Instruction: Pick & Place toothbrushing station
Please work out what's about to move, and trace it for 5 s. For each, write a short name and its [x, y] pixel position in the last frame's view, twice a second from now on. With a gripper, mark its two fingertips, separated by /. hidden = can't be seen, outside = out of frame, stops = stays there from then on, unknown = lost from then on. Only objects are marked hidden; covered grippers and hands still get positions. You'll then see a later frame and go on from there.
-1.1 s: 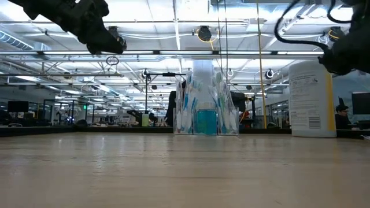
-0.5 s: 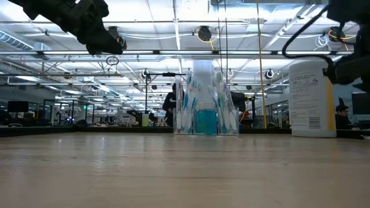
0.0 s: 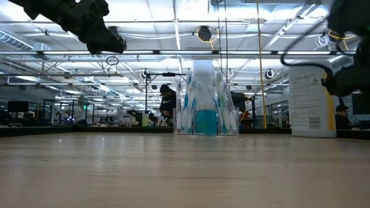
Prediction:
wrapped blue and white toothbrush: [367, 138] [367, 138] [367, 138] [346, 116] [271, 76] [227, 68] [228, 90] [229, 100] stops
robot's left gripper: [123, 51]/[123, 48] [123, 52]/[122, 48] [123, 52]/[122, 48] [123, 52]/[122, 48] [123, 51]/[122, 48] [123, 51]/[122, 48] [123, 51]/[122, 48] [123, 51]/[122, 48] [121, 54]/[120, 51] [112, 44]/[110, 40] [82, 14]/[79, 9]
robot's right gripper: outside outside outside outside [241, 58]/[241, 59] [221, 36]/[222, 36] [225, 77]/[225, 77] [224, 88]/[226, 88] [223, 75]/[229, 75] [231, 46]/[234, 48] [264, 26]/[262, 30]

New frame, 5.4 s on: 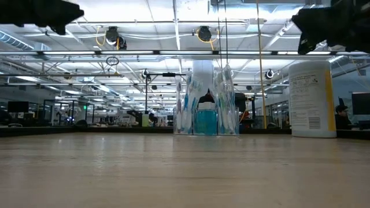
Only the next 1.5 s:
robot's left gripper: [83, 8]/[78, 4] [93, 24]/[88, 20] [97, 48]/[94, 43] [99, 66]/[97, 64]
robot's right gripper: [297, 17]/[291, 22] [304, 26]/[298, 30] [303, 32]/[297, 36] [303, 32]/[297, 36]

